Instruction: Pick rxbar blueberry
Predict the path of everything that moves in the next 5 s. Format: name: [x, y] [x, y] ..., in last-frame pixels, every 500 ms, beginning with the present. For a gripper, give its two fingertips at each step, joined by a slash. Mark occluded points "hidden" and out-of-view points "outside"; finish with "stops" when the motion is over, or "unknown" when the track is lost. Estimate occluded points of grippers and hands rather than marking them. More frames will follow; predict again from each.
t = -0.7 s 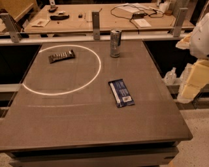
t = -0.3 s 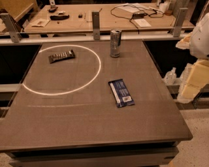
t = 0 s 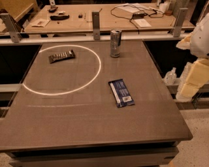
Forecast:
robot gripper: [182, 99]/[182, 80] [172, 100]/[174, 84] [164, 107]/[167, 92] [154, 111]/[158, 99] [149, 108]/[153, 98] [145, 107]/[149, 97] [130, 107]/[135, 98] [112, 108]/[119, 98] [105, 108]/[113, 98] [103, 109]/[113, 98] [101, 111]/[113, 99]

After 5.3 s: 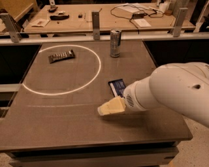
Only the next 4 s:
blue rxbar blueberry bar: [121, 93] [121, 93] [121, 93] [121, 93] [121, 93] [119, 93] [118, 93] [119, 90] [121, 83]
robot gripper: [100, 112]/[113, 100] [100, 111]/[116, 98] [100, 110]/[118, 95] [100, 108]/[120, 93] [102, 106]/[123, 92] [109, 99]/[123, 91] [112, 97]/[123, 91] [113, 94]/[124, 88] [116, 85]/[127, 80]

